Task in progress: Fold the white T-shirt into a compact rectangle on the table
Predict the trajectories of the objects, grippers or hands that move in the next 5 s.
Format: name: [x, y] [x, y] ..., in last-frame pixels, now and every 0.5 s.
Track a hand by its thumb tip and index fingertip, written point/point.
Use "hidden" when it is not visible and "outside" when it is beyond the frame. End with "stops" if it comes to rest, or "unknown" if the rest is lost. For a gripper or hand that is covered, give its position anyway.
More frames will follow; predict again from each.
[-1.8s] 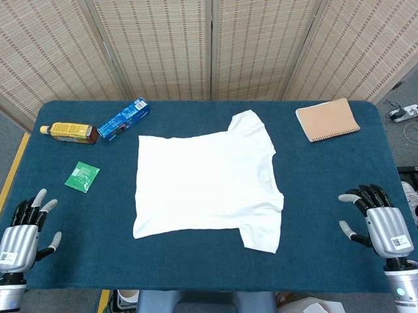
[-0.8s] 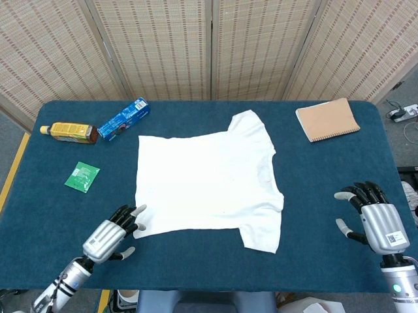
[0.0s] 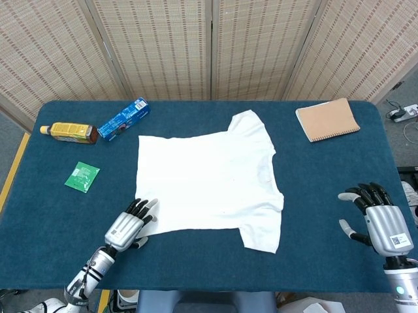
left robot hand: [147, 238]/[156, 220] [146, 238]/[155, 220] [146, 235]/[154, 218] [145, 231]/[152, 217] [145, 225]/[150, 218] [144, 221]/[148, 217] [143, 220]/[146, 217] [141, 221]/[145, 218] stops
right robot hand: [341, 221]/[339, 196] [342, 221]/[340, 196] [342, 221]/[341, 197] [341, 220]/[340, 196] [341, 220]/[339, 196] [329, 226]/[324, 203] [308, 231]/[297, 209] [291, 229]/[278, 210] [282, 228]/[270, 213] [279, 227]/[267, 214] [276, 225]/[263, 215]

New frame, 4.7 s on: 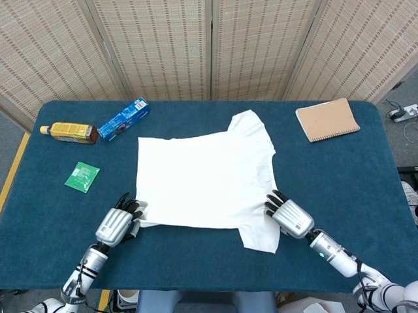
white T-shirt: [212, 181] [212, 181] [211, 181] [209, 185] [203, 200] [198, 218] [195, 230] stops
left robot hand: [139, 222]/[143, 219] [139, 222]/[143, 219] [135, 220]/[139, 217] [130, 221]/[133, 217] [119, 234]/[123, 230] [107, 252]/[111, 247] [99, 266]/[104, 261] [101, 260]/[105, 256] [98, 266]/[103, 261] [97, 264]/[103, 259] [101, 251]/[106, 246]
right robot hand: [278, 226]/[266, 213] [275, 225]/[263, 216] [272, 229]/[264, 223] [265, 238]/[255, 231] [263, 254]/[253, 246] [271, 276]/[261, 267] [278, 287]/[269, 278] [276, 283]/[268, 273] [279, 289]/[270, 278] [280, 283]/[272, 273] [277, 269]/[270, 259]

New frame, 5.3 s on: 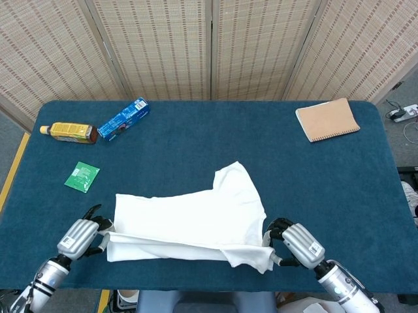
white T-shirt: [194, 225] [194, 221] [193, 218] [193, 216] stops
left robot hand: [108, 235]/[112, 230] [115, 216]/[119, 212] [119, 205]/[122, 200] [117, 201]/[122, 194] [116, 202]/[123, 187] [112, 204]/[118, 176] [106, 202]/[109, 173] [101, 202]/[103, 171] [99, 201]/[99, 169] [91, 203]/[88, 171] [86, 205]/[83, 172]
right robot hand: [272, 256]/[265, 246] [266, 238]/[261, 226] [260, 224]/[256, 213] [259, 219]/[255, 207] [258, 212]/[253, 201] [255, 204]/[251, 193] [256, 197]/[251, 186] [258, 193]/[253, 183] [259, 190]/[254, 181] [258, 200]/[250, 164] [256, 210]/[247, 193]

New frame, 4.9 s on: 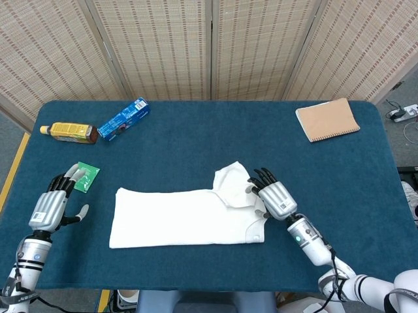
left robot hand: [87, 205]/[84, 172] [85, 205]/[80, 171] [83, 204]/[78, 170] [80, 205]/[76, 171] [78, 204]/[74, 170] [76, 205]/[77, 171] [78, 206]/[85, 178] [95, 212]/[110, 188] [111, 220]/[128, 200] [111, 222]/[129, 202] [114, 220]/[132, 202]
right robot hand: [256, 211]/[247, 191] [255, 205]/[249, 196] [252, 197]/[251, 189] [250, 183]/[249, 171] [243, 174]/[239, 142] [250, 179]/[243, 148] [284, 196]/[277, 171] [298, 208]/[291, 184] [302, 215]/[295, 192] [304, 215]/[298, 192] [306, 214]/[302, 193]

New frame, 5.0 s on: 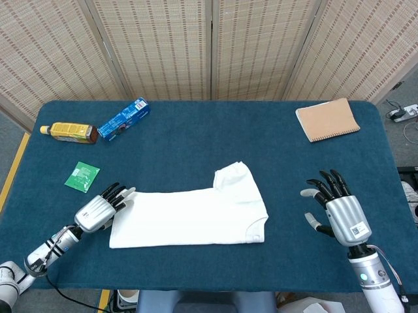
white T-shirt: [191, 213] [191, 213] [192, 213] [193, 213] [200, 213] [207, 213] [199, 213] [176, 214] [160, 215] [172, 215] [182, 215]
left robot hand: [114, 220]/[131, 202] [116, 222]/[136, 205] [120, 220]/[133, 211] [124, 217]/[132, 212] [137, 221]/[145, 216] [148, 220]/[158, 214] [129, 218]/[139, 210] [97, 218]/[108, 209] [85, 217]/[95, 207] [114, 217]/[123, 208] [150, 218]/[158, 210]
right robot hand: [306, 214]/[302, 193] [308, 213]/[304, 192] [310, 213]/[307, 194] [311, 212]/[309, 195] [316, 210]/[315, 194] [320, 210]/[319, 194] [317, 211]/[315, 195] [308, 211]/[306, 195] [304, 209]/[302, 194] [309, 209]/[308, 194] [315, 209]/[313, 193]

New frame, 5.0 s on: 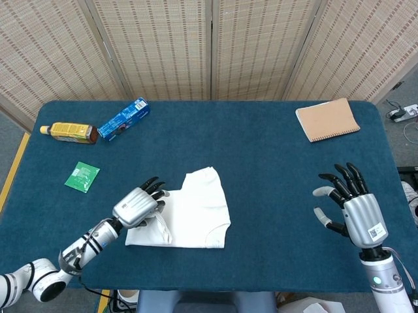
white T-shirt: [183, 215] [187, 214] [189, 213] stops
left robot hand: [153, 218]/[160, 211] [178, 219]/[185, 213] [193, 220]/[199, 214] [202, 220]/[208, 215] [207, 220]/[216, 209] [209, 224]/[228, 199] [207, 227]/[229, 199] [196, 235]/[219, 209] [198, 235]/[219, 208] [202, 228]/[222, 201] [202, 220]/[222, 190]
right robot hand: [315, 209]/[313, 193] [321, 208]/[320, 192] [325, 208]/[325, 191] [328, 207]/[327, 191] [332, 207]/[332, 191] [333, 206]/[333, 190] [331, 205]/[331, 190] [330, 206]/[329, 190] [331, 206]/[331, 190] [334, 206]/[334, 190] [334, 205]/[335, 190]

